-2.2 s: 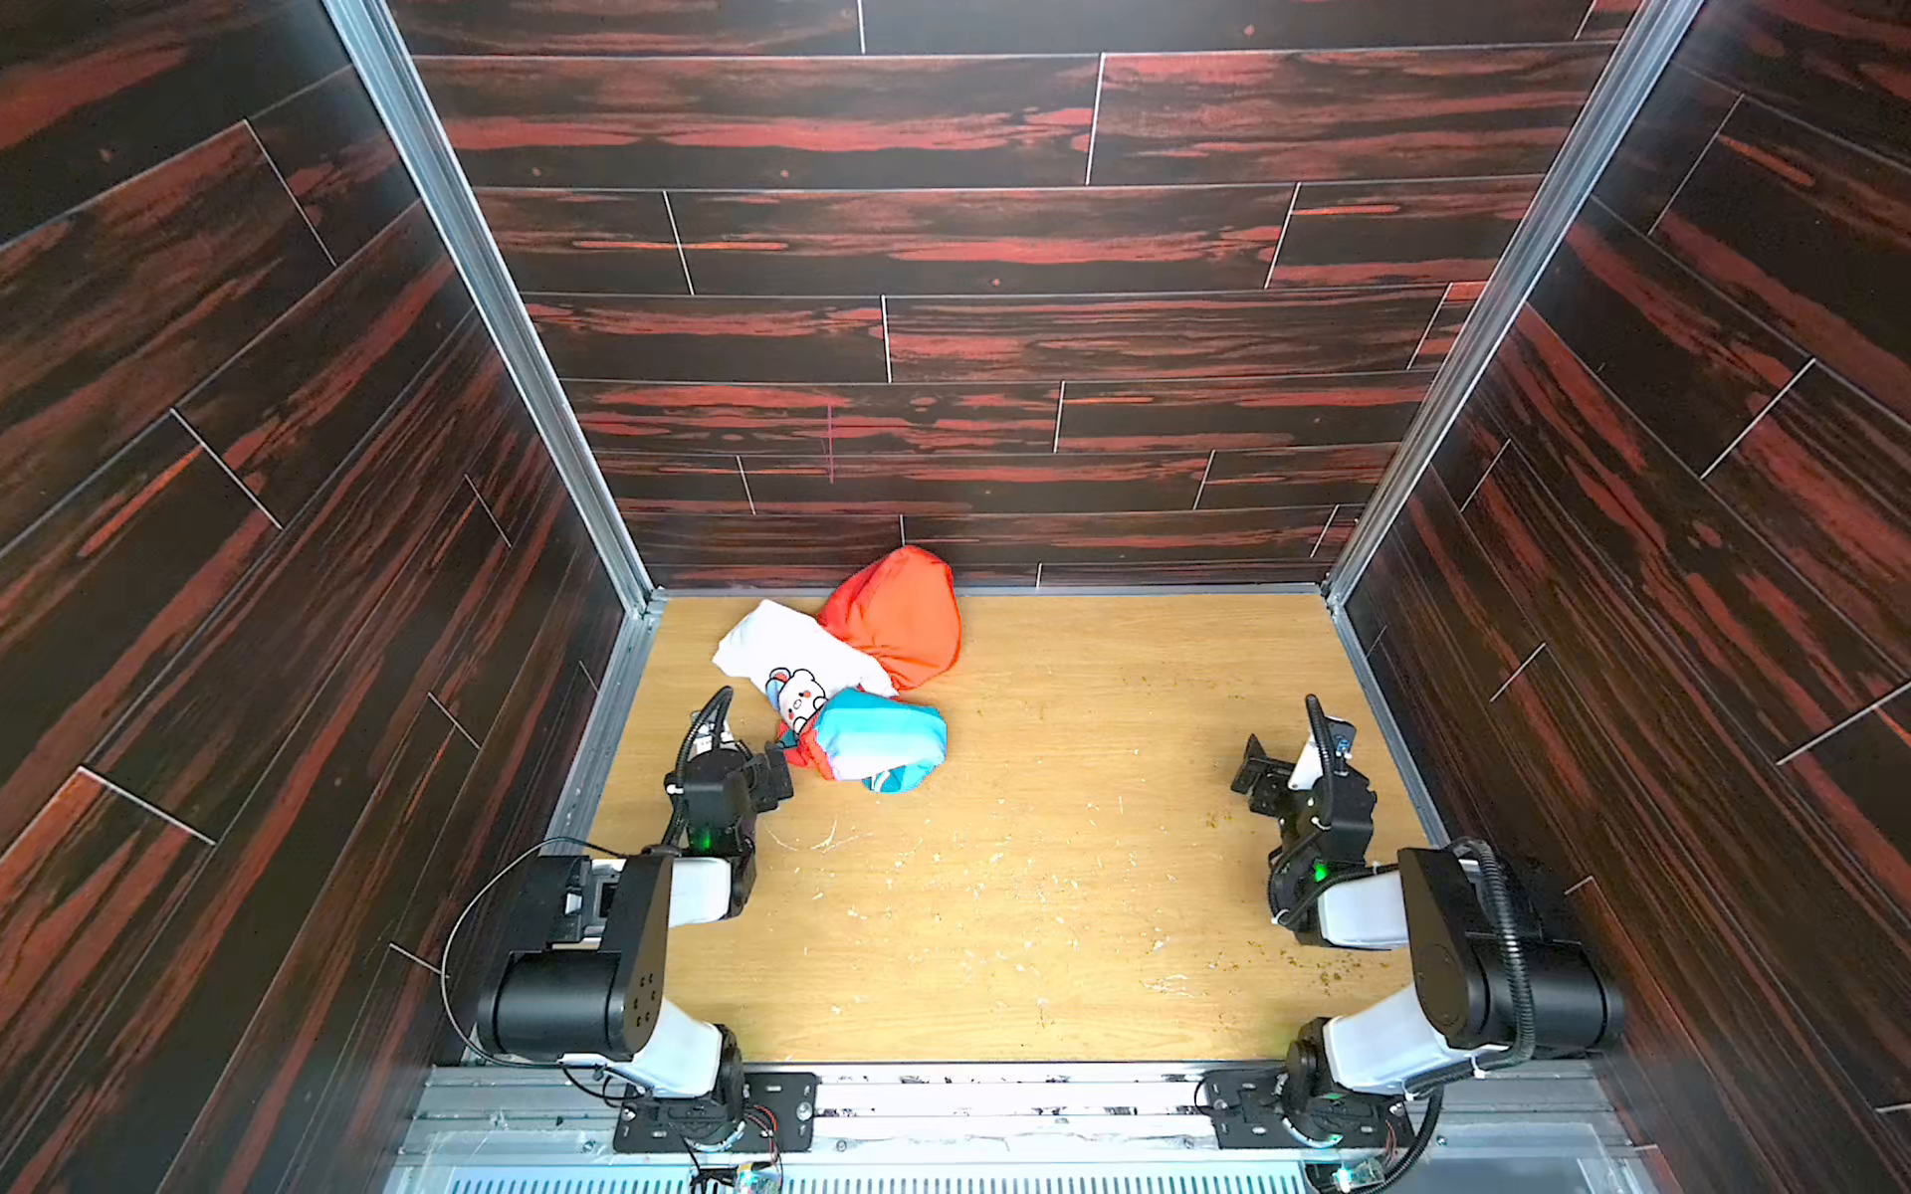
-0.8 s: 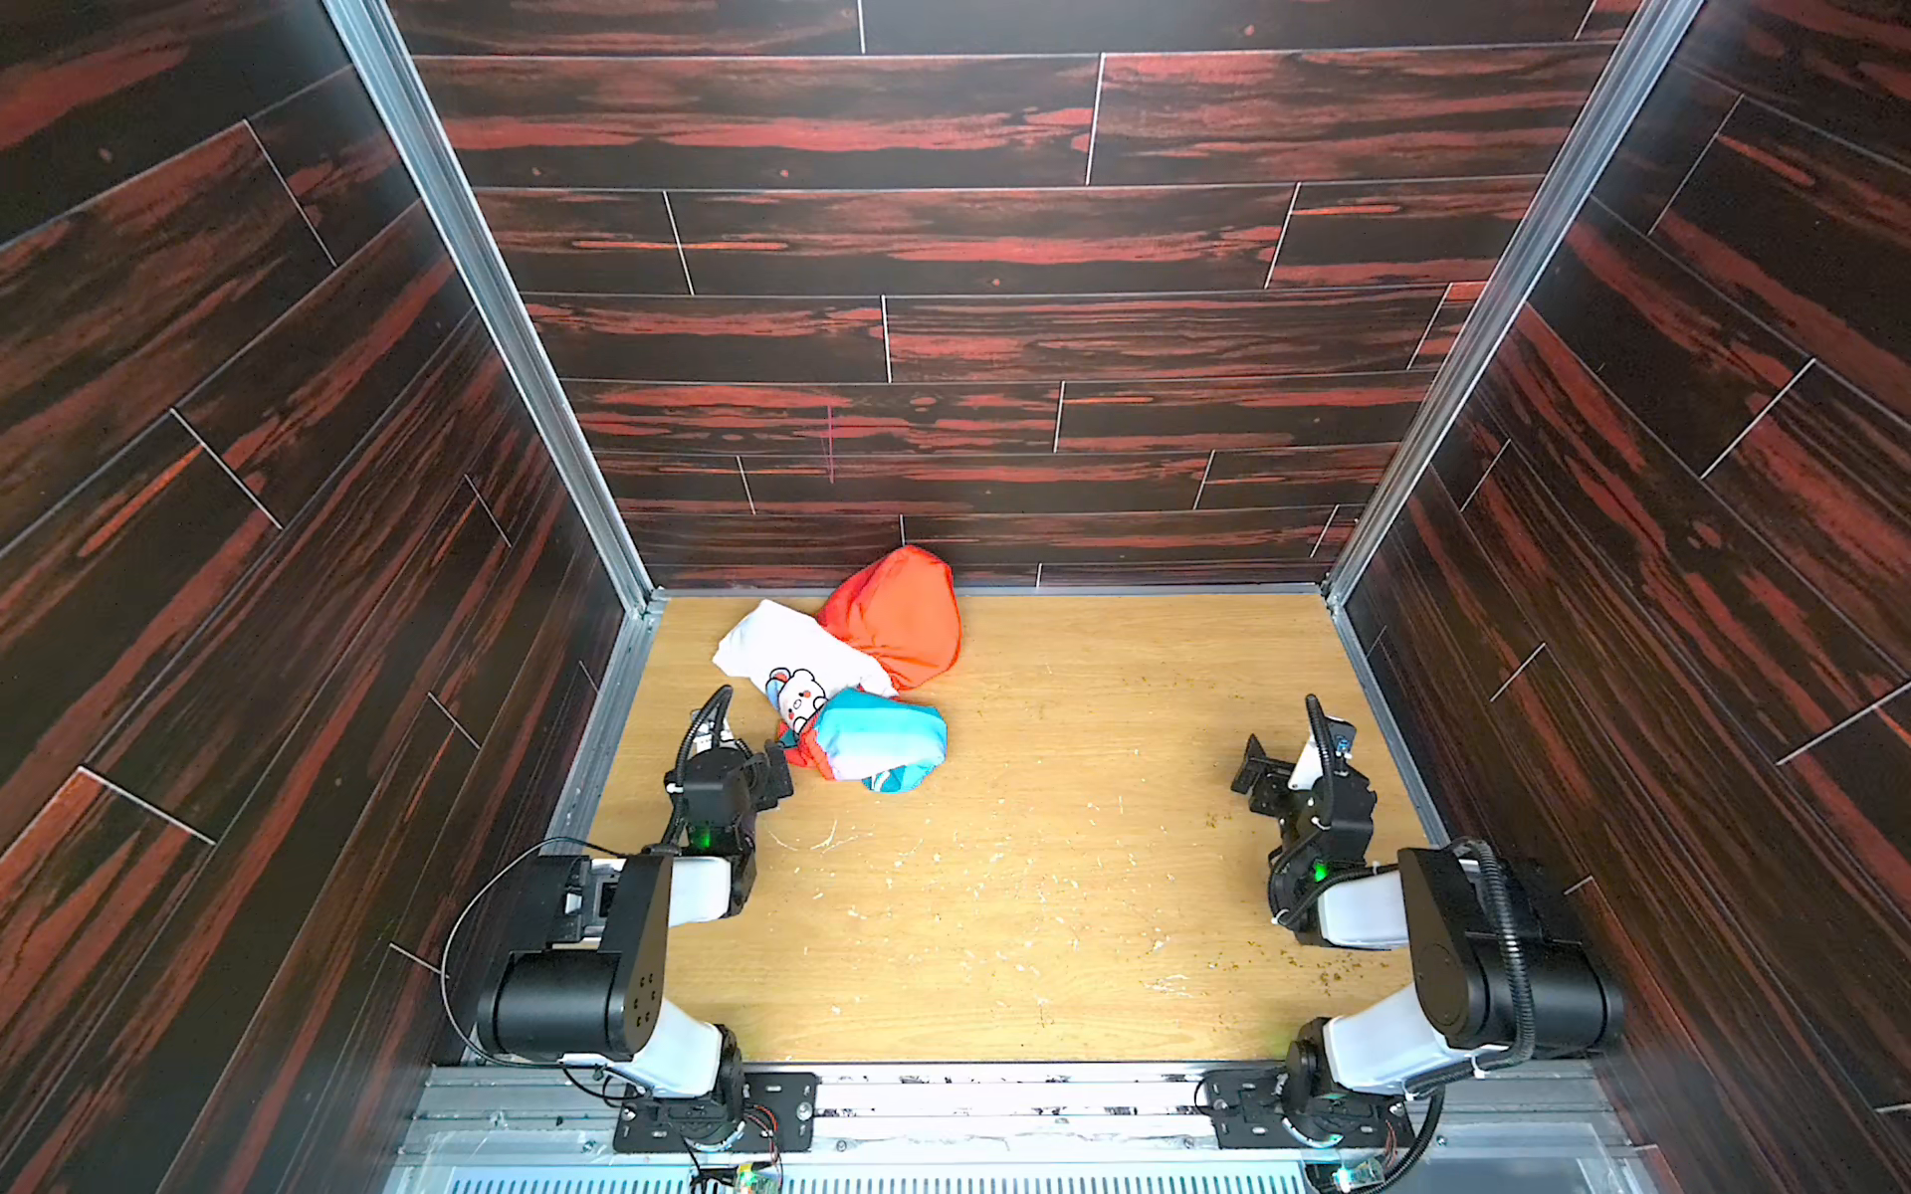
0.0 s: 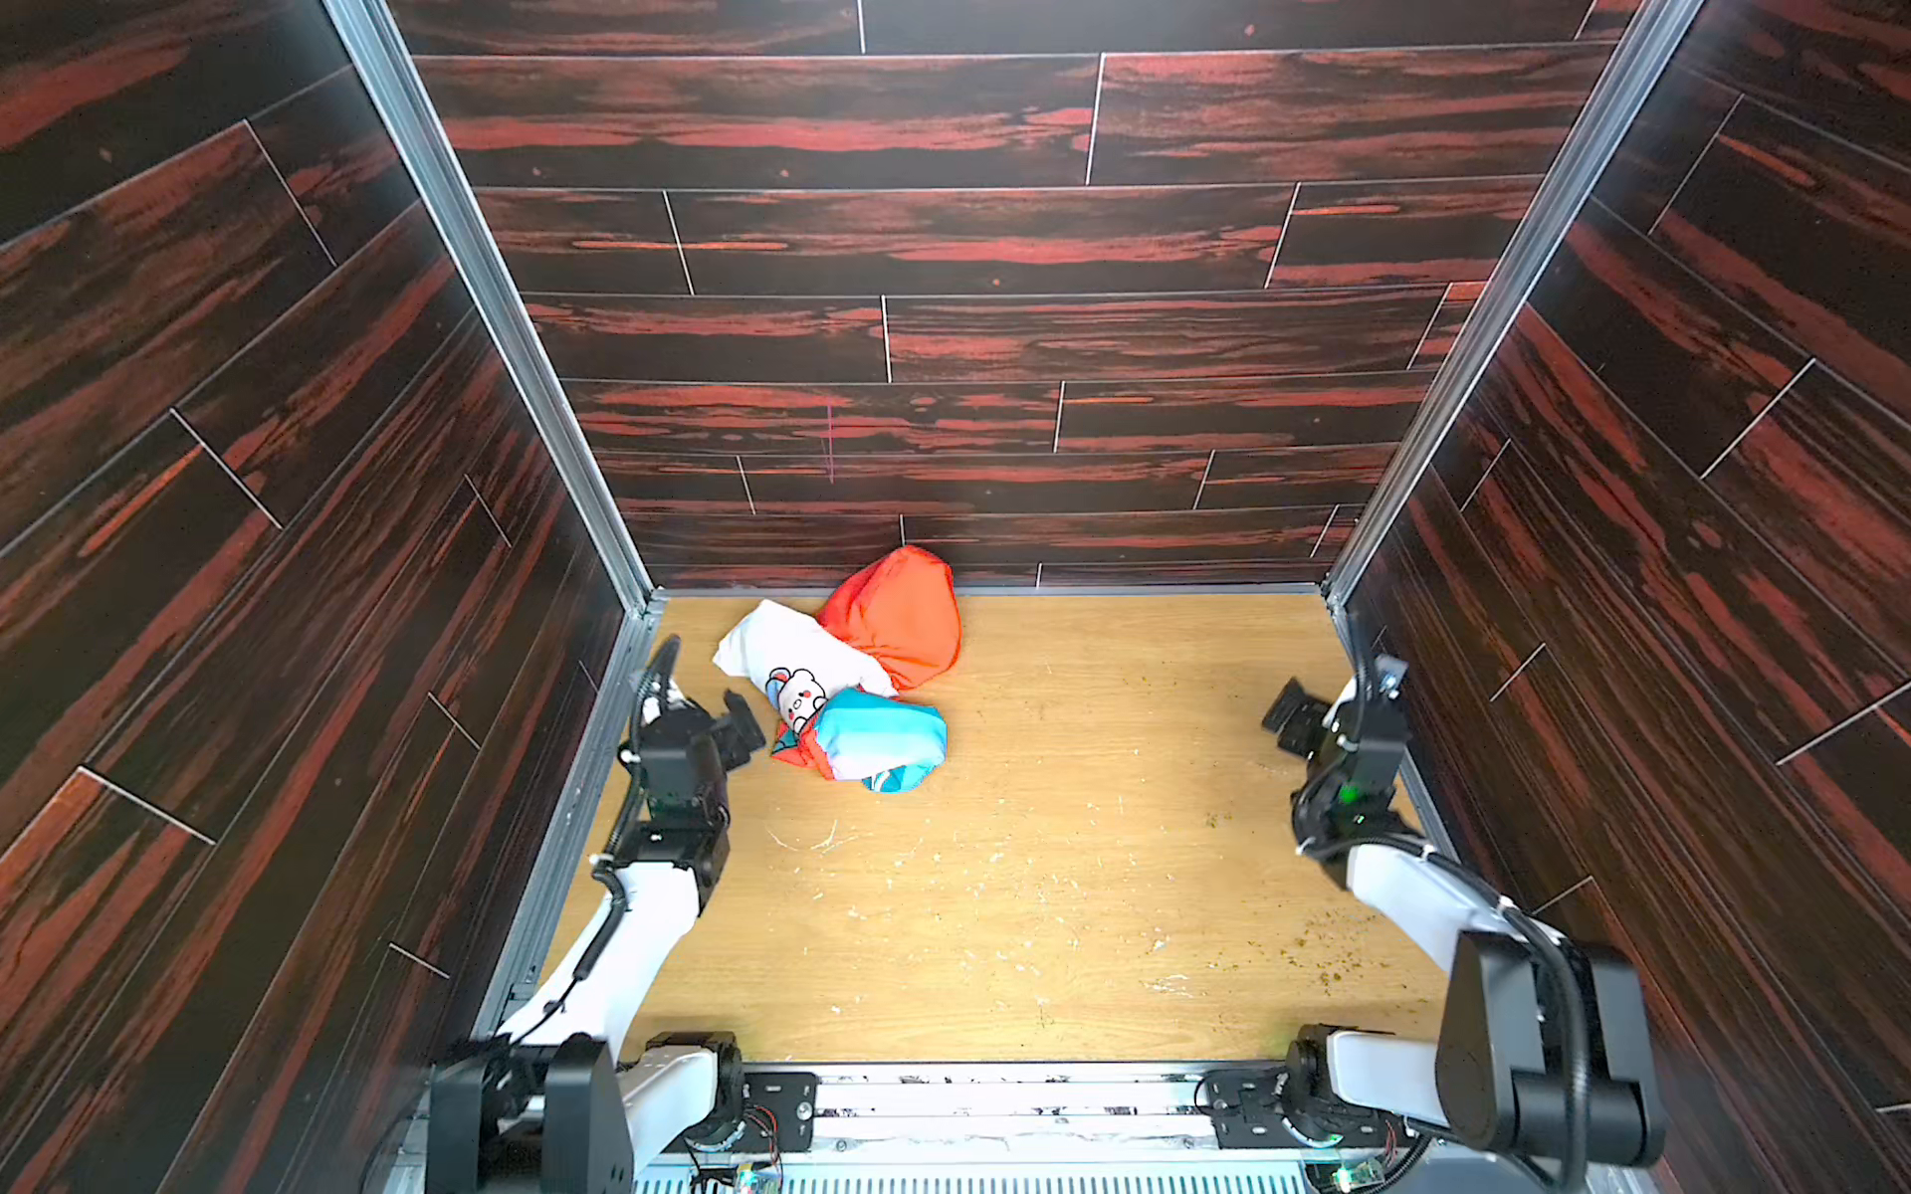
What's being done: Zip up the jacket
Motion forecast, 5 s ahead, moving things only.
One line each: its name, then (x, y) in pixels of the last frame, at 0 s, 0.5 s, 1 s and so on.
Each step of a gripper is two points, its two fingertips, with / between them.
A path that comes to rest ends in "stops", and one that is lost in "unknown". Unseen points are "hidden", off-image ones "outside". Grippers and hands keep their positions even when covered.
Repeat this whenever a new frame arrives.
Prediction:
colourful jacket with orange hood: (857, 672) (857, 672) (857, 672) (857, 672) (886, 685) (941, 710) (996, 735) (1023, 748) (975, 700) (934, 672) (998, 760)
robot's left gripper: (654, 729)/(728, 697) (645, 747)/(700, 688) (719, 707)/(757, 659) (781, 713)/(798, 691) (850, 644)/(850, 644) (994, 695)/(1023, 683) (882, 704)/(930, 671) (914, 754)/(950, 722) (928, 681)/(929, 680) (928, 454)/(929, 453) (1106, 691)/(1146, 679)
robot's right gripper: (1292, 683)/(1367, 712) (1278, 682)/(1341, 722) (1320, 682)/(1352, 742) (1296, 665)/(1317, 708) (1234, 650)/(1237, 653) (1213, 657)/(1227, 668) (1110, 709)/(1149, 723) (1017, 765)/(1058, 766) (1016, 724)/(1017, 724) (984, 622)/(984, 622) (1136, 792)/(1160, 802)

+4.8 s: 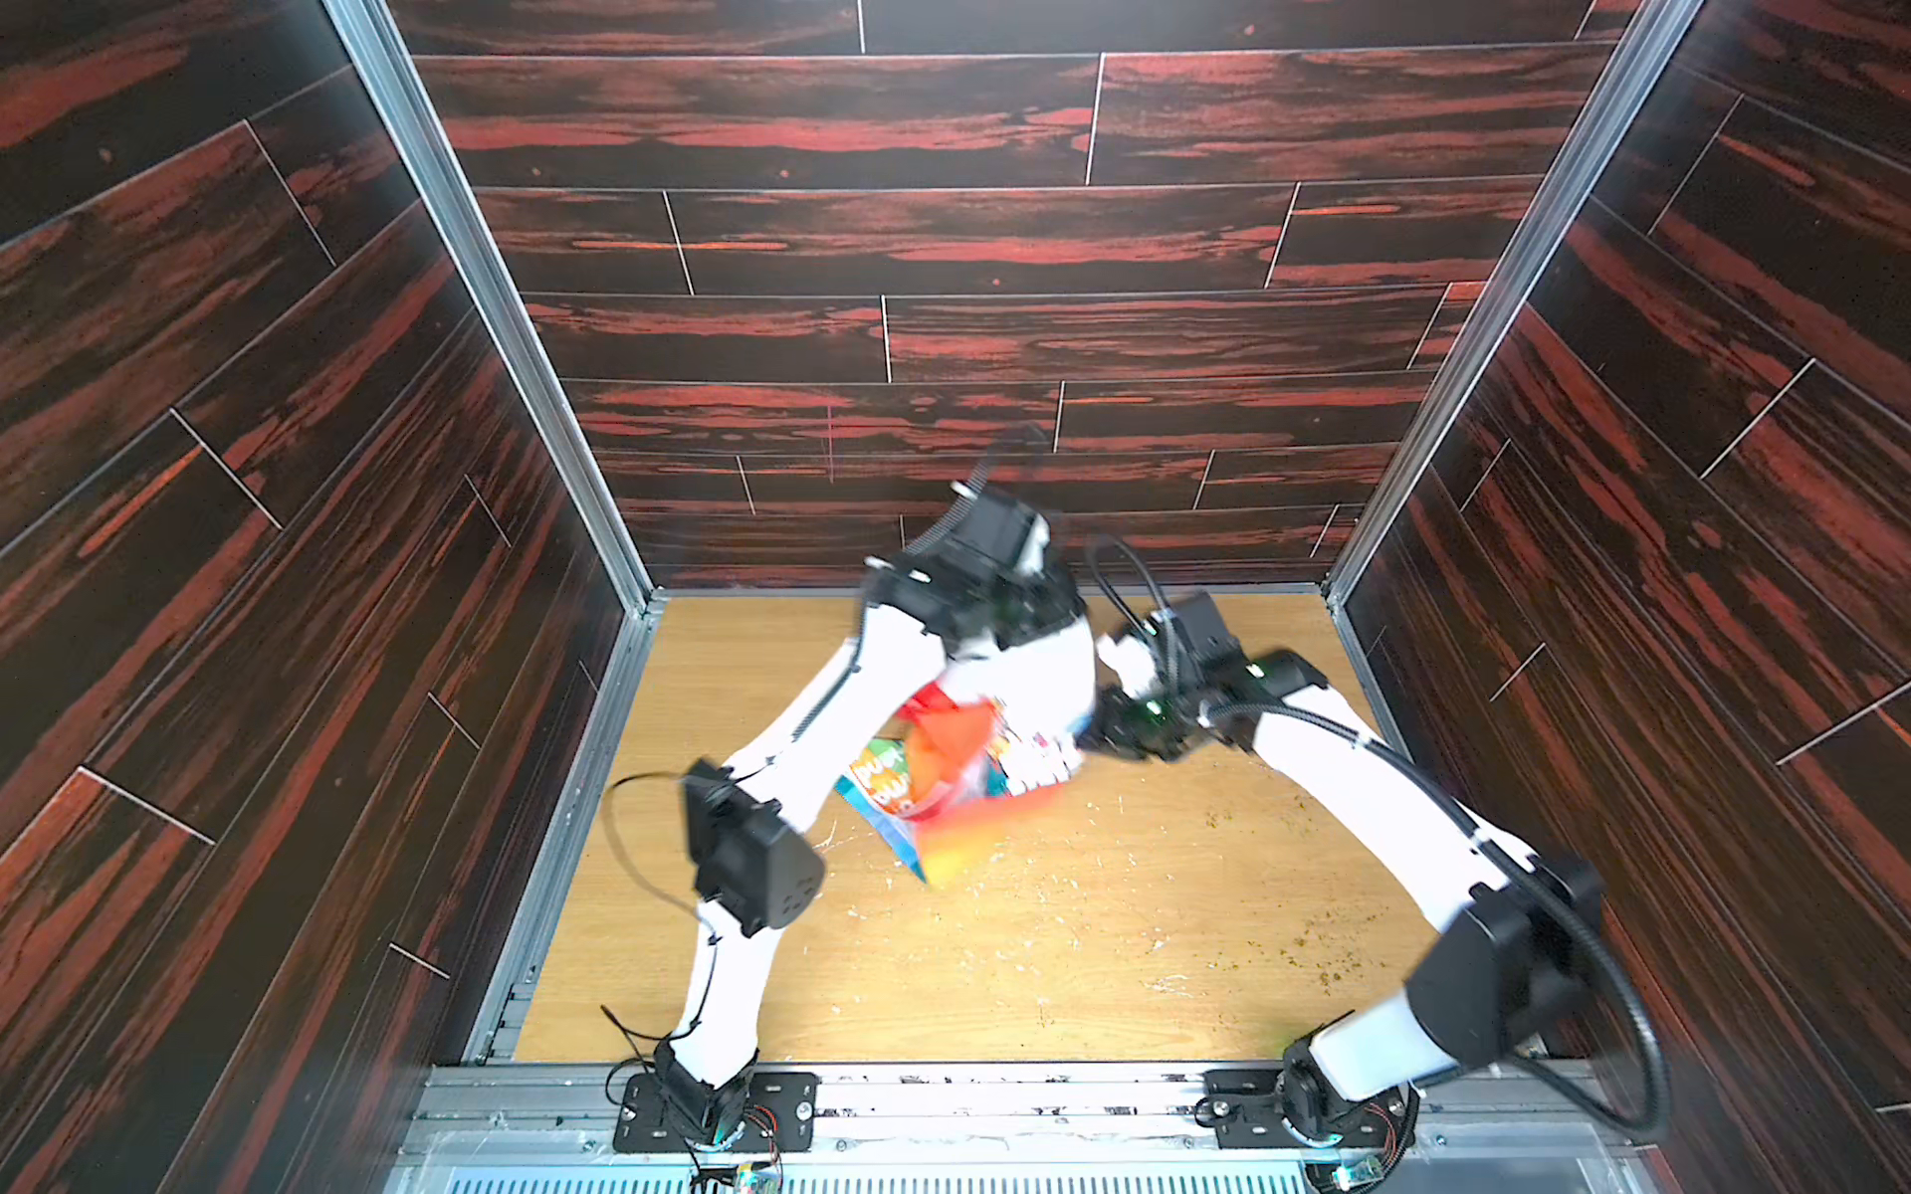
colourful jacket with orange hood: (973, 737) (1048, 806) (1051, 801) (1051, 800) (1046, 798) (1024, 790) (998, 786) stops
robot's left gripper: (1078, 614)/(1087, 610) (1093, 661)/(1137, 650) (960, 704)/(1007, 687) (1001, 704)/(1023, 697) (987, 699)/(987, 698) (953, 645)/(954, 645) (947, 675)/(948, 675) (946, 681)/(949, 680) (911, 744)/(948, 726) (923, 736)/(944, 727) (937, 733)/(937, 733)
robot's right gripper: (1077, 742)/(1081, 743) (1163, 790)/(1201, 807) (1093, 721)/(1134, 732) (1068, 715)/(1097, 716) (1094, 715)/(1095, 715) (1193, 785)/(1194, 785) (1179, 738)/(1215, 754) (1055, 671)/(1085, 681) (1040, 685)/(1068, 693) (1043, 693)/(1063, 699) (1054, 702)/(1056, 703)

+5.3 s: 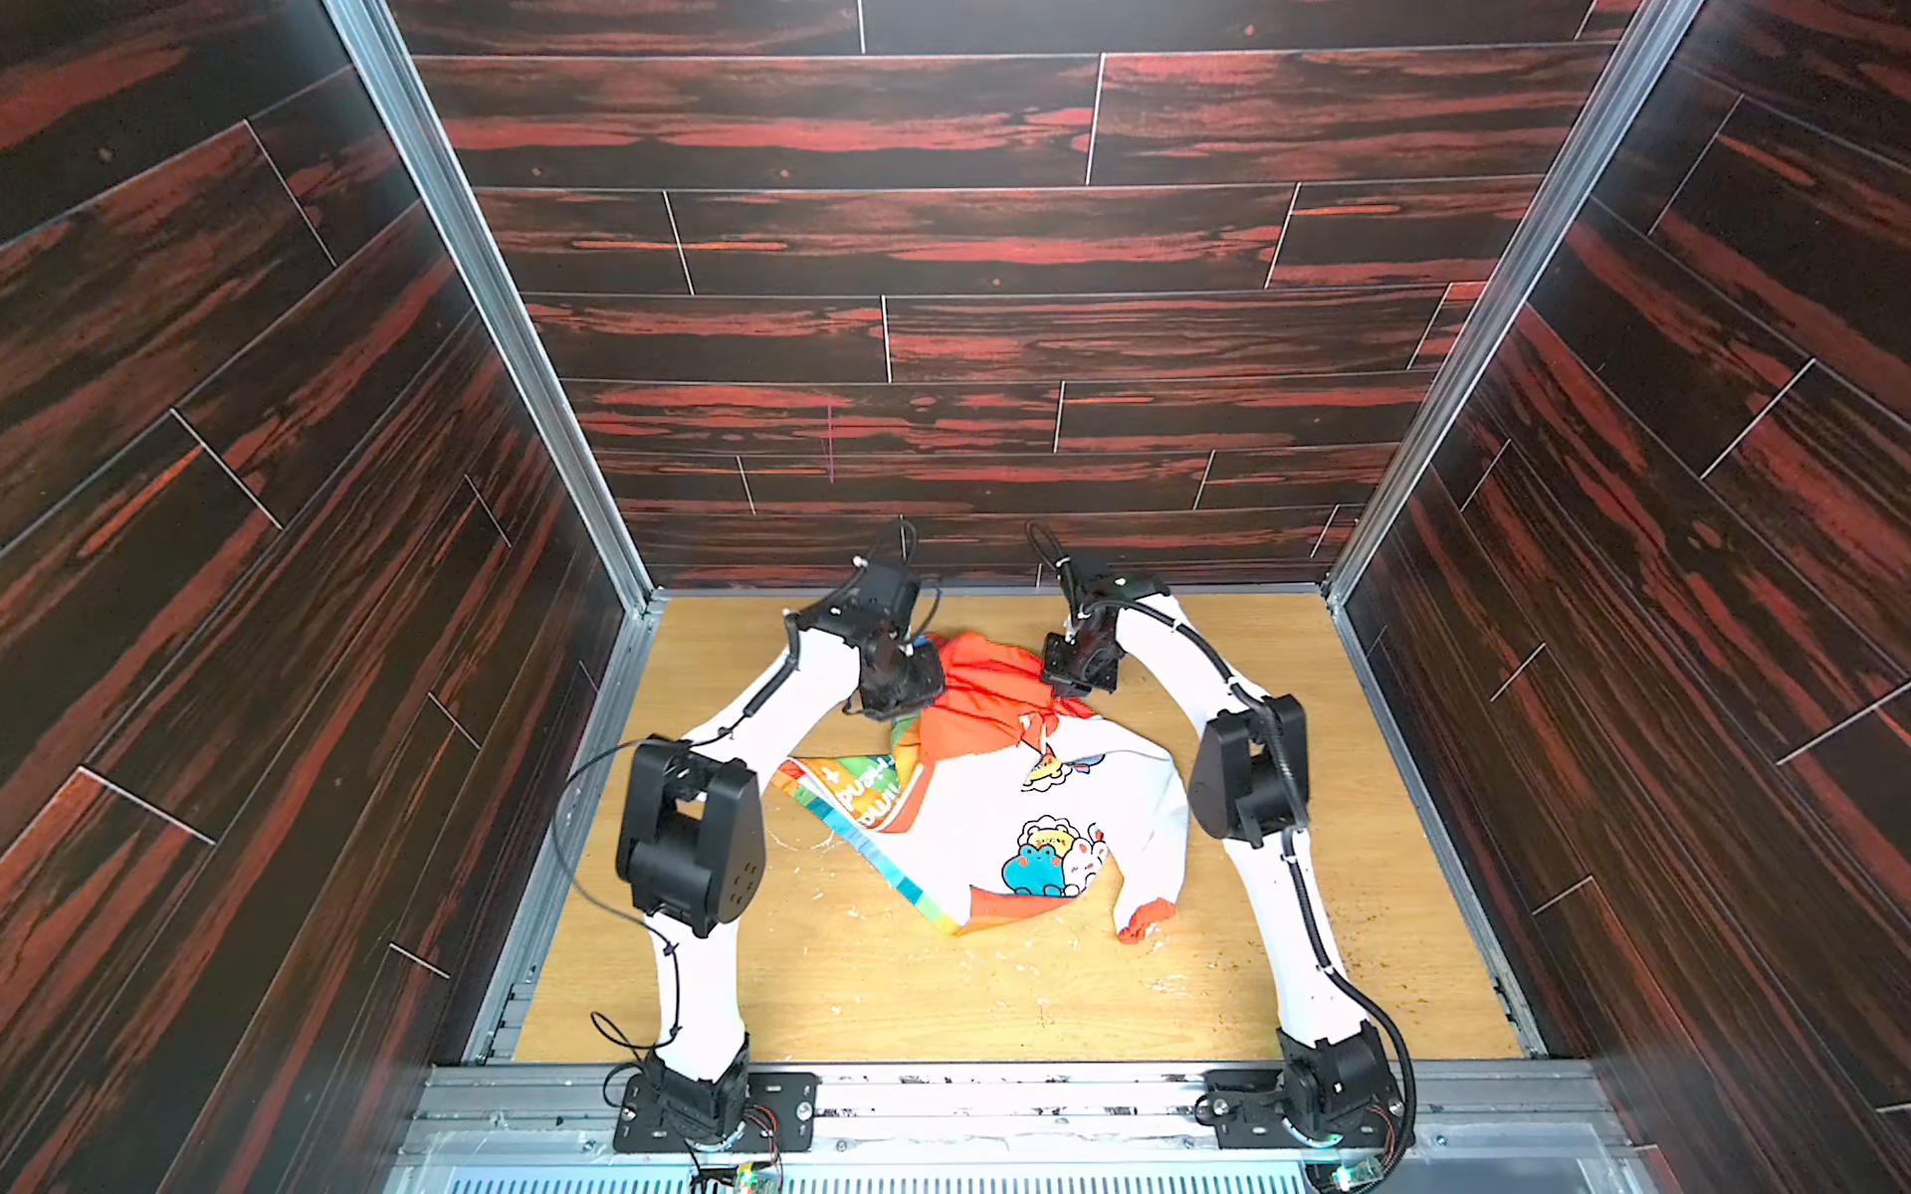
colourful jacket with orange hood: (1000, 785) (999, 673) (1017, 633) (1035, 707) (1010, 737) stops
robot's left gripper: (930, 700)/(931, 700) (894, 557)/(894, 557) (930, 494)/(930, 494) (924, 551)/(924, 551) (925, 570)/(925, 570) (888, 544)/(924, 530) (907, 625)/(944, 608) (945, 783)/(977, 761) stops
robot's right gripper: (1058, 691)/(1059, 691) (1099, 567)/(1100, 567) (1140, 527)/(1141, 527) (1171, 584)/(1172, 584) (1098, 610)/(1099, 611) (1121, 564)/(1144, 584) (1106, 615)/(1126, 627) (1058, 814)/(1090, 824) (1059, 824)/(1097, 831) (1074, 821)/(1089, 822) (1090, 815)/(1091, 815)

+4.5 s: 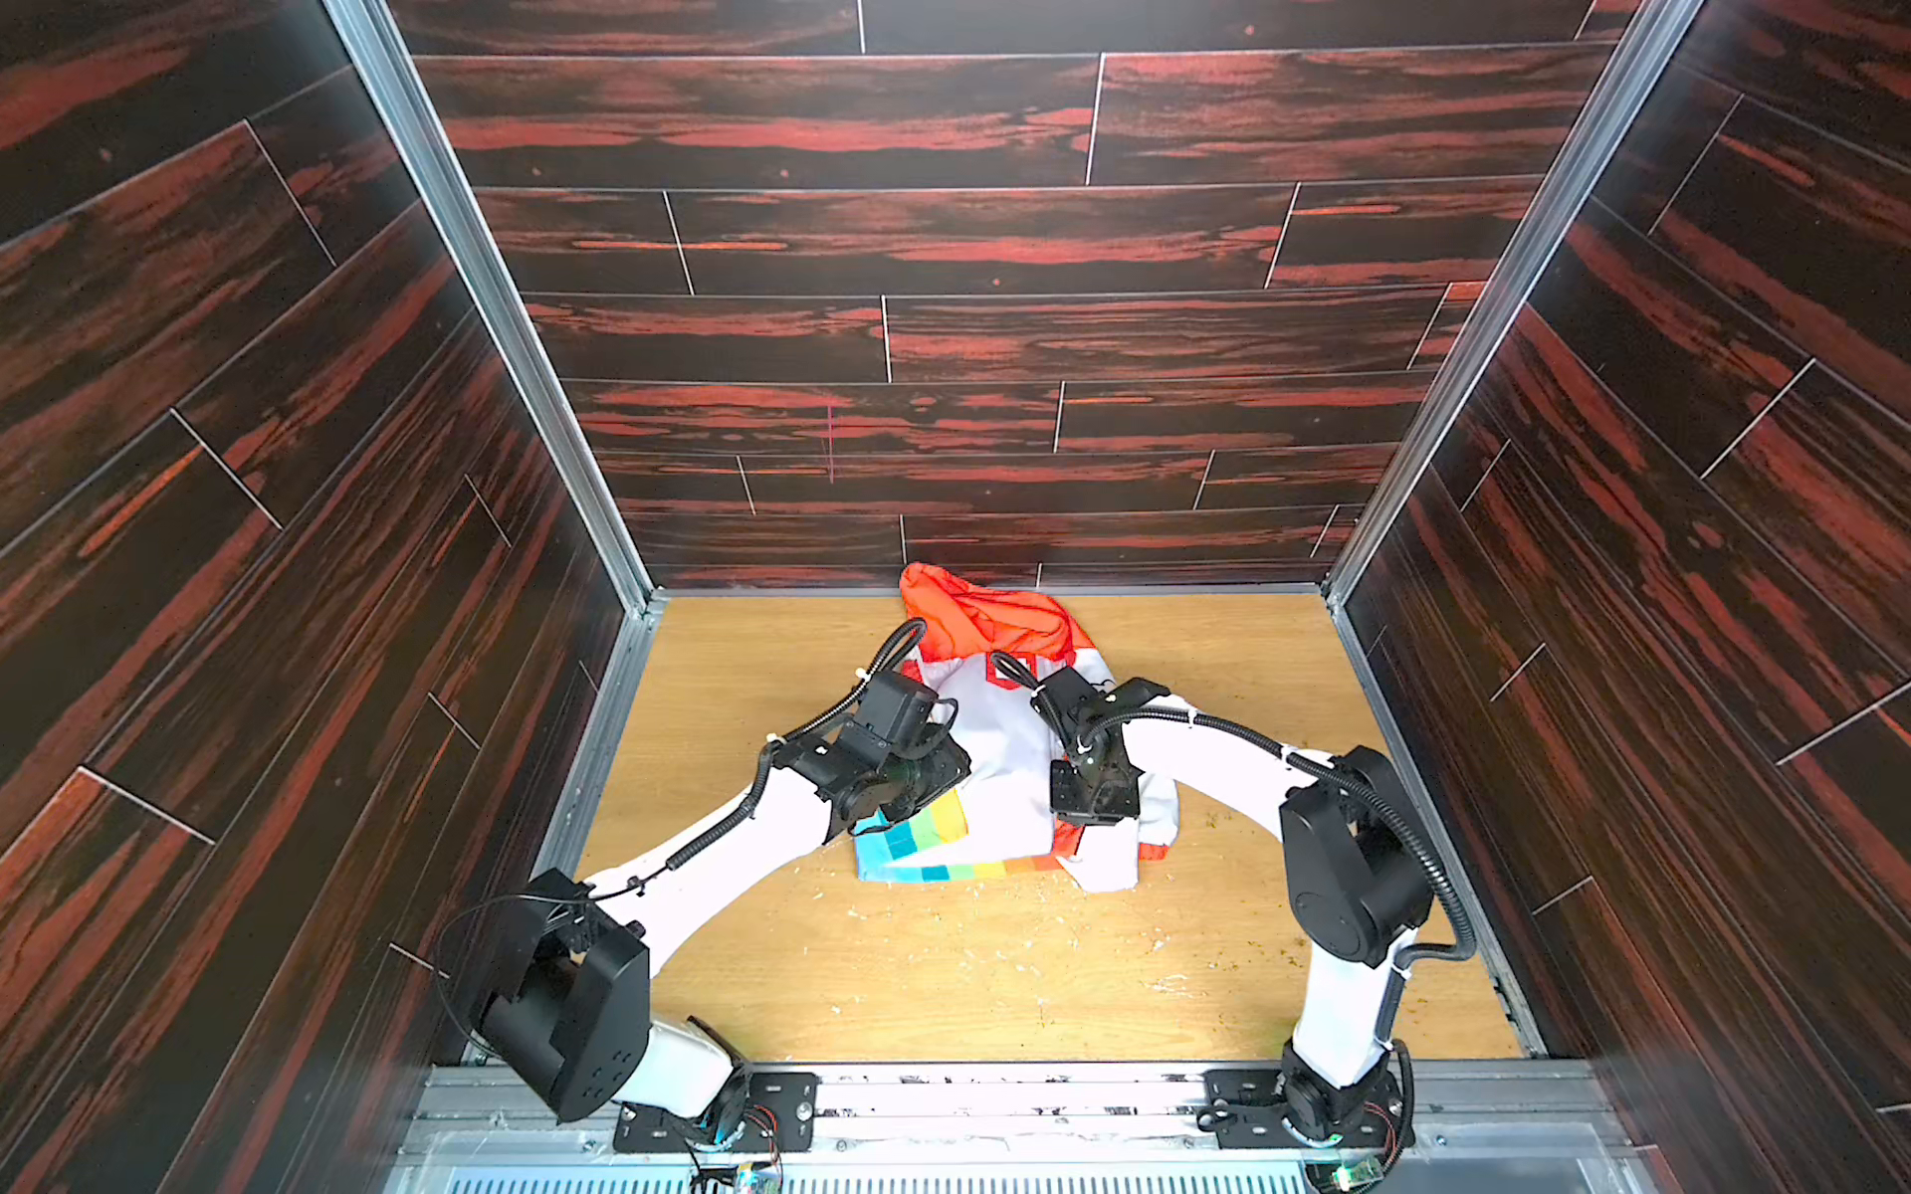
robot's left gripper: (937, 782)/(967, 760) (953, 785)/(986, 761) (974, 763)/(1006, 739) (969, 773)/(1001, 749) (960, 784)/(992, 760) (980, 777)/(1010, 754) (1042, 817)/(1062, 807) (1077, 839)/(1097, 832) (1078, 855)/(1102, 846) stops
robot's right gripper: (1077, 821)/(1088, 822) (1089, 811)/(1090, 811) (1076, 826)/(1077, 827) (1142, 856)/(1145, 858) (1132, 795)/(1200, 819) (1098, 780)/(1147, 796) (1088, 790)/(1111, 797) (1101, 806)/(1104, 807) stops

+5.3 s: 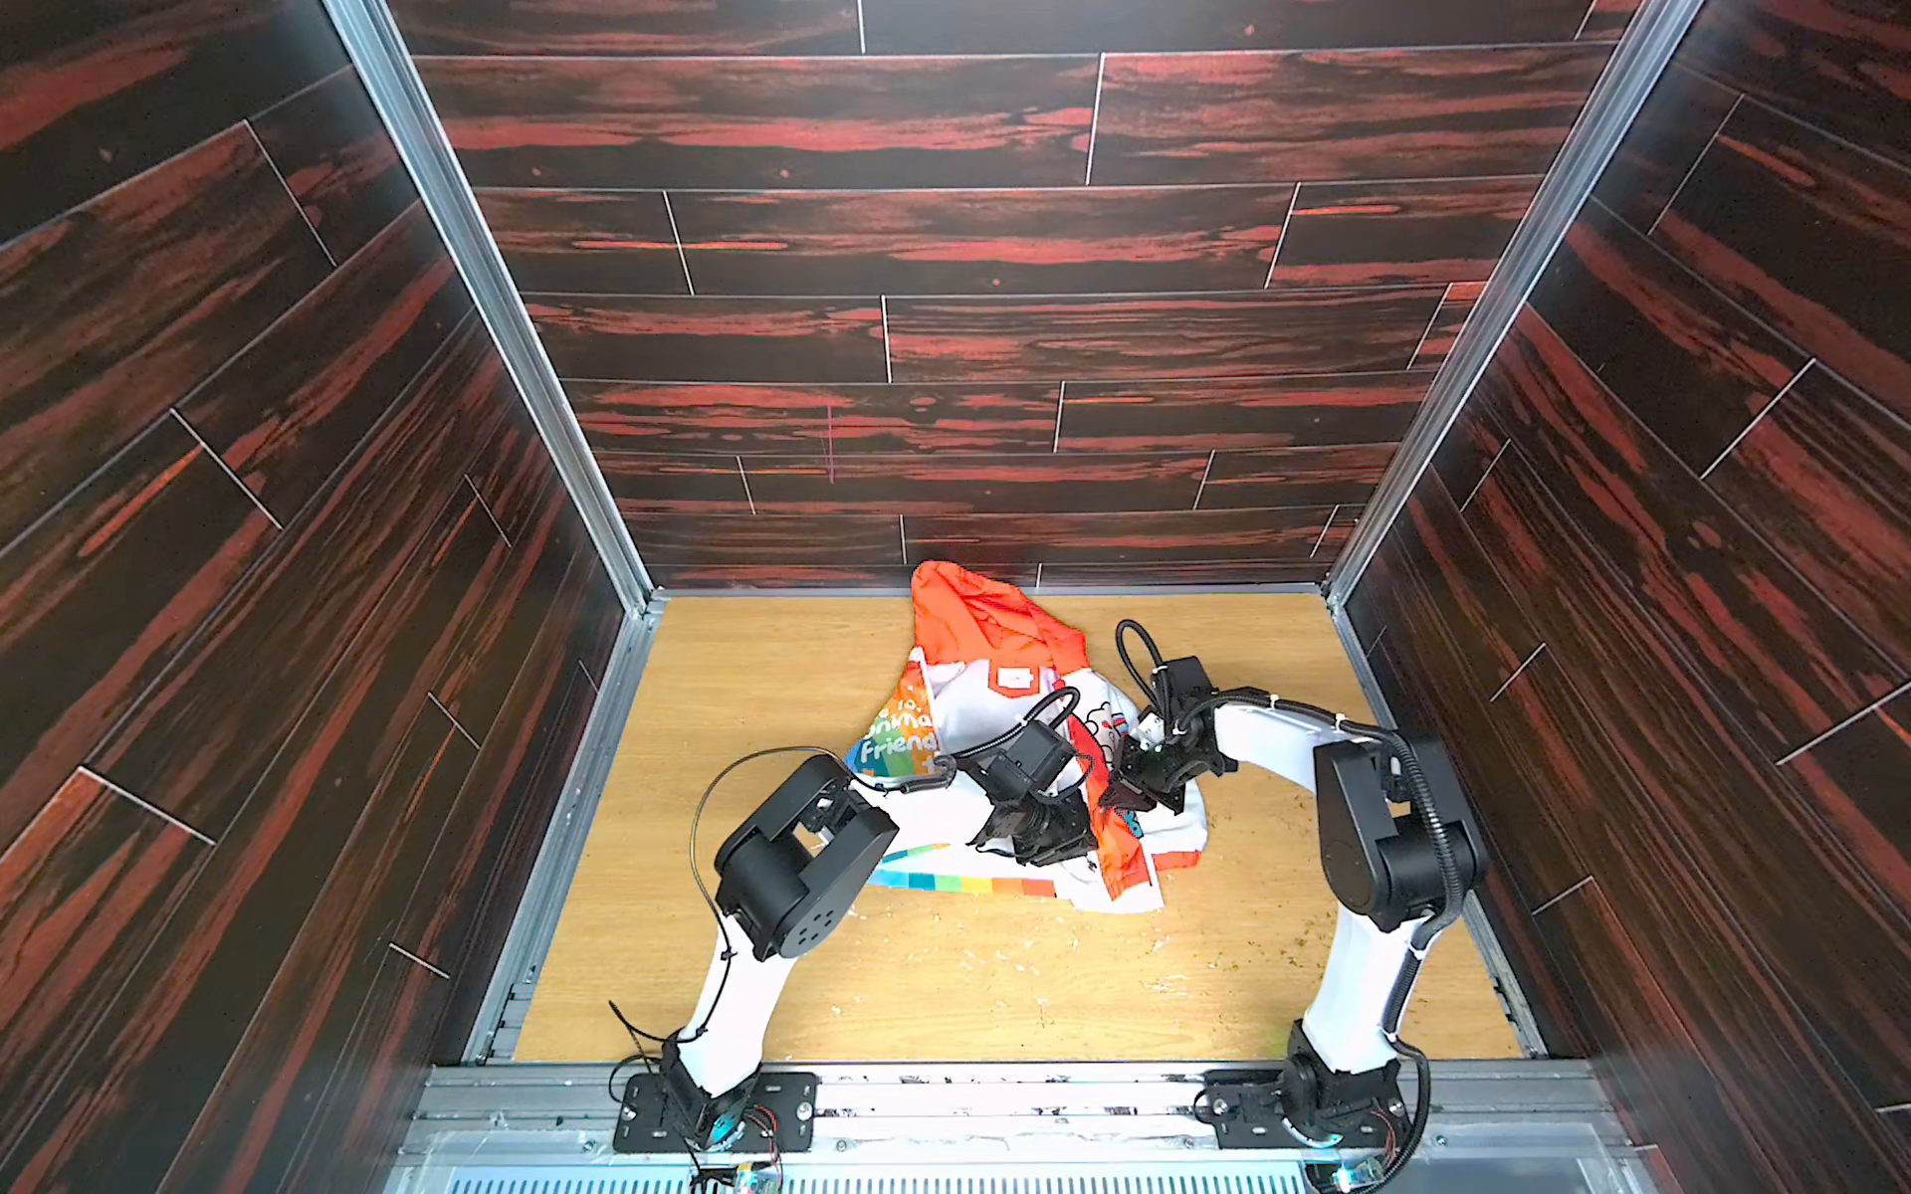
robot's left gripper: (1088, 851)/(1098, 846) (1079, 848)/(1102, 833) (1078, 847)/(1099, 834) (1075, 842)/(1098, 830) (1065, 830)/(1088, 817) (1063, 832)/(1086, 819) (1095, 812)/(1113, 794) (1093, 817)/(1105, 793) (1086, 816)/(1096, 788) (1091, 813)/(1100, 785) (1097, 803)/(1099, 778)
robot's right gripper: (1103, 803)/(1105, 803) (1120, 790)/(1122, 791) (1137, 793)/(1152, 803) (1141, 777)/(1163, 789) (1121, 851)/(1154, 864) (1121, 856)/(1124, 858) (1129, 835)/(1130, 835) (1131, 823)/(1132, 824) stops

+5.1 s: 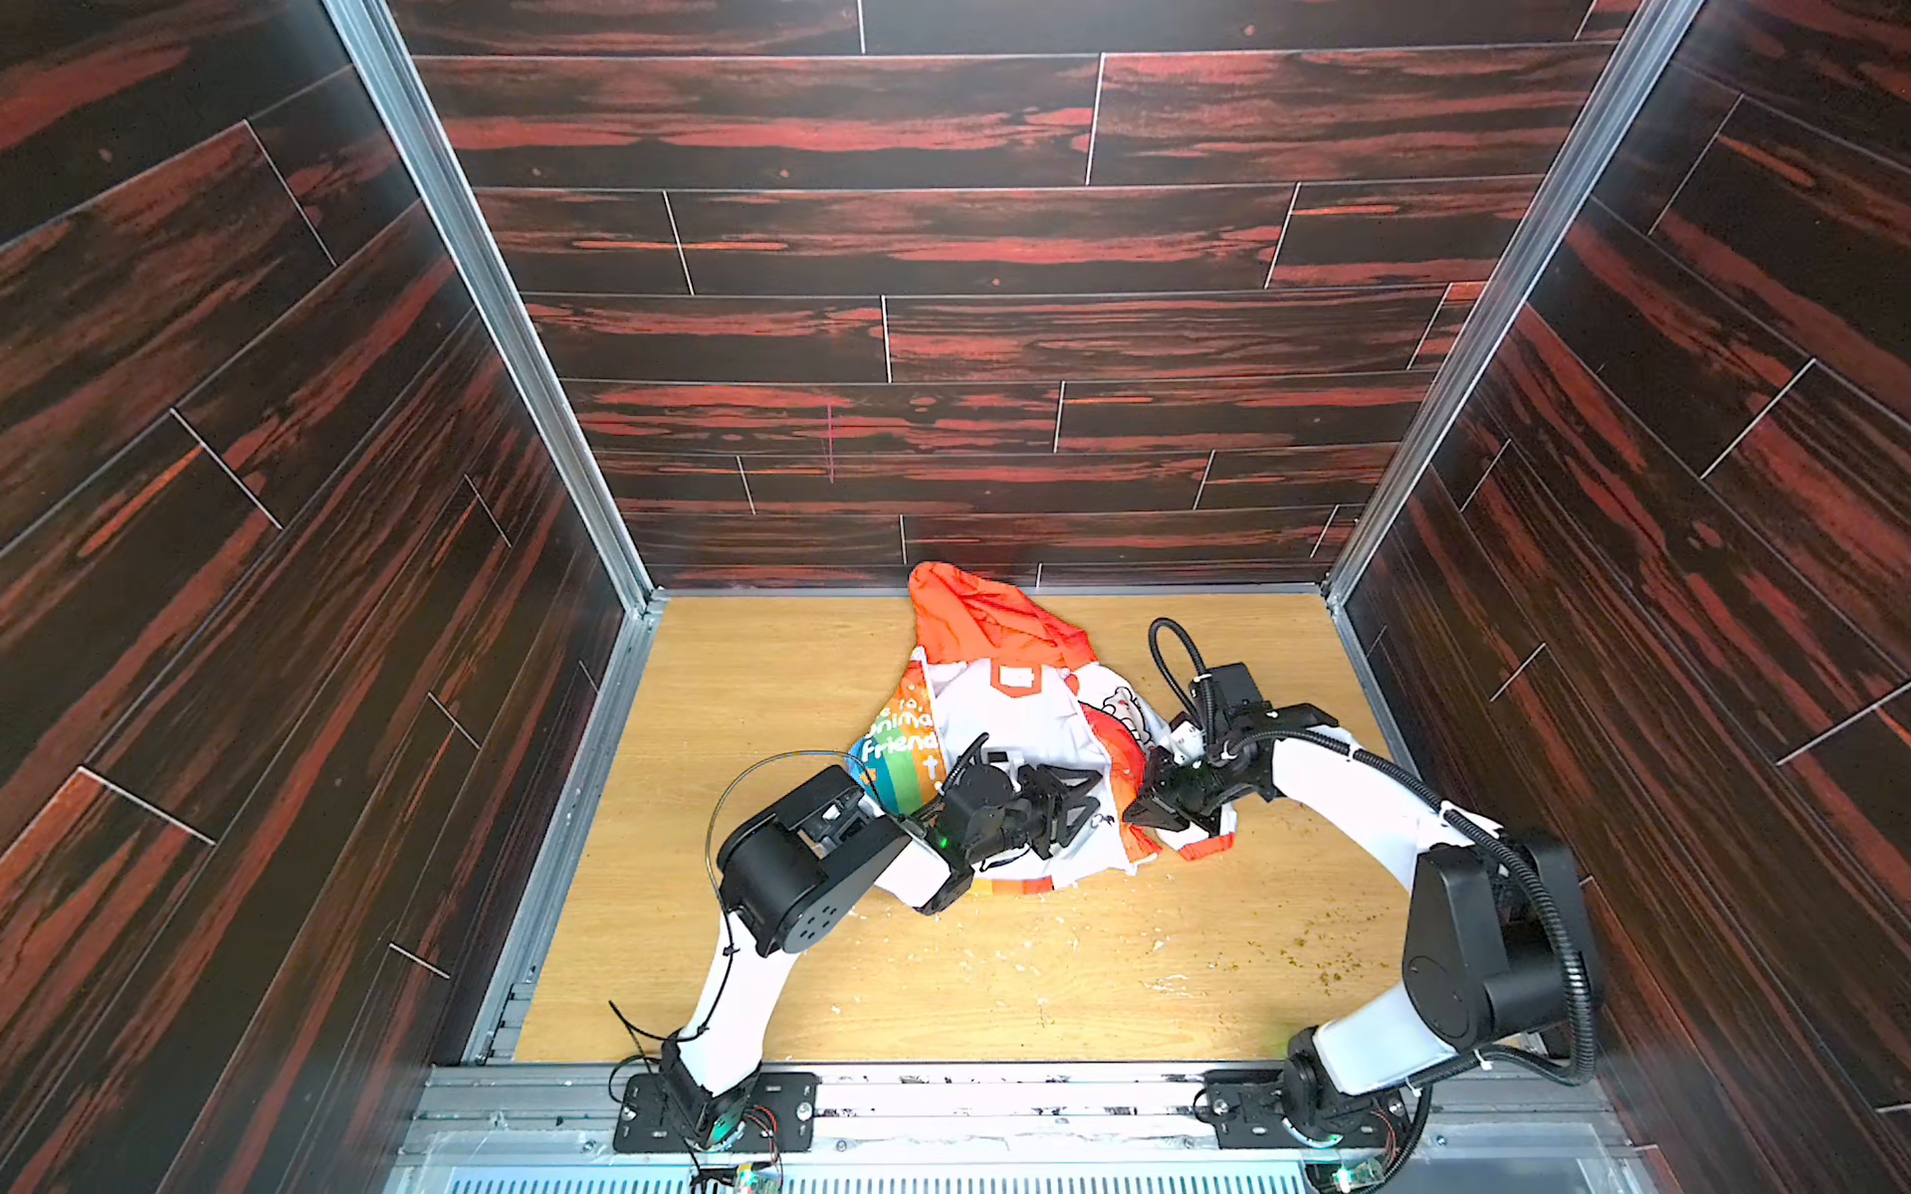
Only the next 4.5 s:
robot's left gripper: (1097, 801)/(1100, 777) (1077, 829)/(1082, 796) (1101, 804)/(1103, 771) (1096, 799)/(1096, 785) (1096, 797)/(1096, 797) (1093, 816)/(1093, 815) (1101, 822)/(1101, 822) stops

